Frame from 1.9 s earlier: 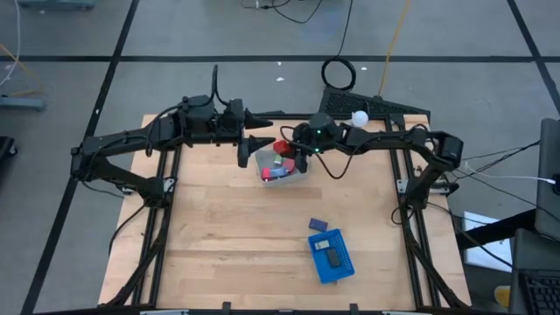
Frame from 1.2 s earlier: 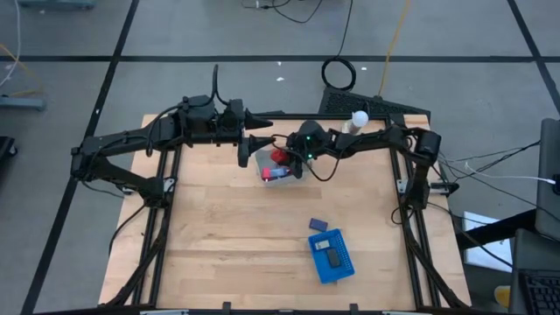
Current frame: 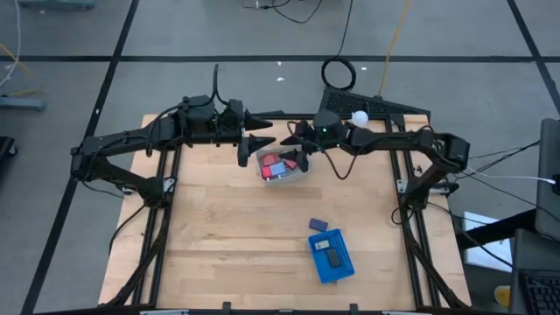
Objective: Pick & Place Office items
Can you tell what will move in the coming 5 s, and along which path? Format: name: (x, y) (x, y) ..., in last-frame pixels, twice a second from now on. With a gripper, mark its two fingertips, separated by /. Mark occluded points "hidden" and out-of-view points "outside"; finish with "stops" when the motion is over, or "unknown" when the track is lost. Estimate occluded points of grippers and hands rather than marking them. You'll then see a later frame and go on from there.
robot's right gripper: (278, 154)/(280, 143) (287, 151)/(288, 140) (293, 165)/(295, 152) (305, 185)/(305, 171) (320, 185)/(318, 170) (322, 182)/(322, 177) (329, 194)/(329, 194) (332, 206)/(332, 206) (329, 201)/(329, 201) (319, 211)/(319, 211) (316, 221)/(316, 221)

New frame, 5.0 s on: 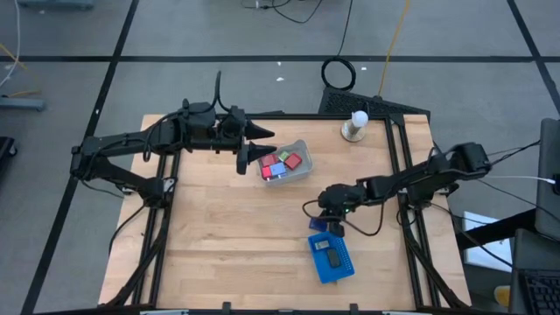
blue plastic basket: (331, 255) (332, 263) stops
robot's left gripper: (275, 134)/(277, 147) (275, 135)/(277, 149) (275, 135)/(277, 149) (267, 136)/(267, 151) (234, 141)/(230, 160) (215, 156)/(211, 173) (213, 169)/(209, 184) stops
robot's right gripper: (315, 220)/(315, 220) (319, 236)/(319, 236) (316, 237)/(316, 237) (317, 222)/(317, 222) (319, 216)/(319, 216) (318, 209)/(318, 209) (311, 201)/(311, 201) (311, 198)/(311, 198) (313, 203)/(313, 203) (321, 201)/(321, 201) (327, 209)/(327, 209)

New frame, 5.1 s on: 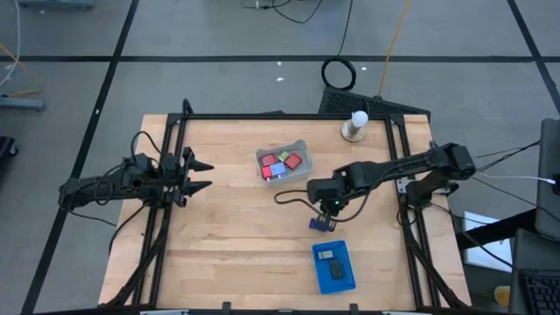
robot's right gripper: (324, 210)/(324, 210) (308, 221)/(308, 221) (313, 227)/(314, 223) (323, 227)/(323, 215) (315, 226)/(318, 214) (312, 227)/(316, 216) (318, 227)/(322, 217) (318, 230)/(322, 220) (319, 226)/(320, 224) (314, 223)/(315, 221) (317, 220)/(318, 218)

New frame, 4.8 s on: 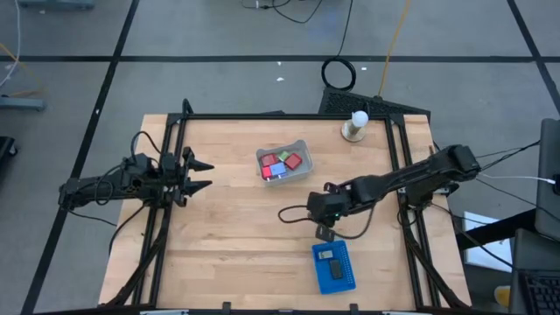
small dark blue box: hidden hidden hidden (333, 254) (328, 261) (328, 265) stops
robot's right gripper: (314, 218)/(315, 216) (328, 238)/(328, 235) (334, 259)/(333, 256) (332, 255)/(332, 252) (324, 261)/(323, 257) (321, 261)/(320, 253) (313, 235)/(311, 225) (312, 196)/(312, 186) (335, 190)/(334, 182) (347, 188)/(346, 181) (351, 188)/(350, 181)

